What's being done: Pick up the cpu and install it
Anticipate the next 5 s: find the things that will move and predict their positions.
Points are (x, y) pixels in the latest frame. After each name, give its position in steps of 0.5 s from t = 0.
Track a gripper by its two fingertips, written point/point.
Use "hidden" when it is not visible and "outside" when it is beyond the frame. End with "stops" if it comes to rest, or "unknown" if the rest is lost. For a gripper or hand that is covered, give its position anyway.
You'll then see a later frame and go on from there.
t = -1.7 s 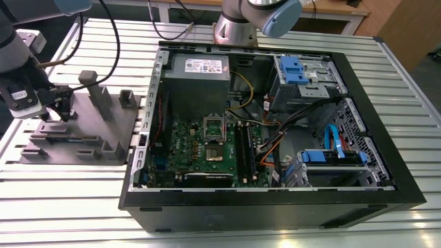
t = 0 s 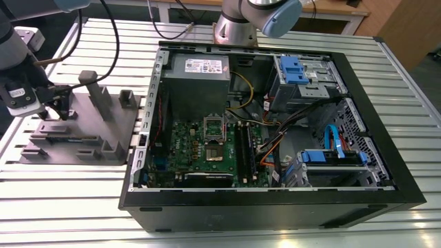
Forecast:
square silver CPU: (54, 119) (54, 119) (53, 118) (53, 118) (52, 117) (51, 116) (50, 115) (50, 114) stops
gripper: (69, 121)/(52, 120) (69, 121)/(52, 120) (69, 120)/(51, 120) (68, 120)/(51, 119) (68, 119)/(50, 118) (67, 118)/(49, 117) (66, 117)/(48, 116) (65, 116)/(47, 115) stops

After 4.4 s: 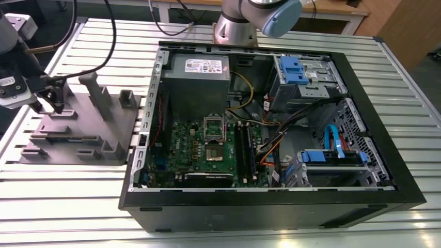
square silver CPU: (48, 112) (48, 112) (47, 111) (47, 110) (46, 109) (45, 108) (45, 108) (44, 107) stops
gripper: (64, 114)/(46, 114) (63, 114)/(45, 113) (63, 113)/(45, 112) (62, 112)/(44, 111) (61, 111)/(43, 111) (61, 110)/(42, 110) (60, 110)/(42, 109) stops

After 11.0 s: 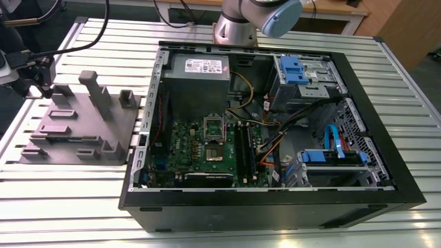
square silver CPU: (36, 97) (34, 96) (31, 92) (26, 86) (25, 85) (24, 84) (23, 83) stops
gripper: (53, 100)/(33, 99) (52, 100)/(33, 99) (49, 96)/(29, 95) (45, 90)/(24, 89) (42, 87)/(22, 86) (42, 87)/(21, 86) (41, 85)/(20, 84) stops

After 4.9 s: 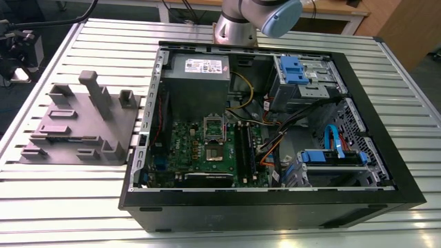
square silver CPU: (21, 81) (21, 80) (20, 79) (19, 78) (18, 77) (17, 75) (15, 74) (14, 72) (12, 70) stops
gripper: (40, 84)/(19, 83) (40, 83)/(19, 83) (39, 82)/(18, 82) (38, 81)/(17, 80) (37, 80)/(16, 79) (36, 79)/(15, 78) (35, 77)/(13, 76) (34, 76)/(12, 75) (32, 74)/(10, 73) (31, 73)/(9, 71) (30, 71)/(8, 70)

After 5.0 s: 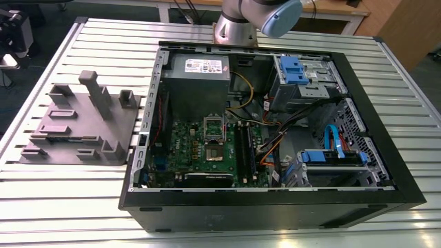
square silver CPU: (10, 68) (11, 68) (11, 68) (11, 68) (12, 68) (14, 68) (15, 68) (16, 68) (17, 68) (20, 68) (23, 68)
gripper: (30, 71)/(8, 70) (30, 71)/(7, 70) (30, 71)/(7, 70) (30, 71)/(7, 70) (32, 71)/(10, 70) (34, 71)/(11, 70) (36, 71)/(13, 70) (36, 71)/(13, 70) (37, 71)/(15, 70) (40, 71)/(17, 70) (43, 71)/(20, 70)

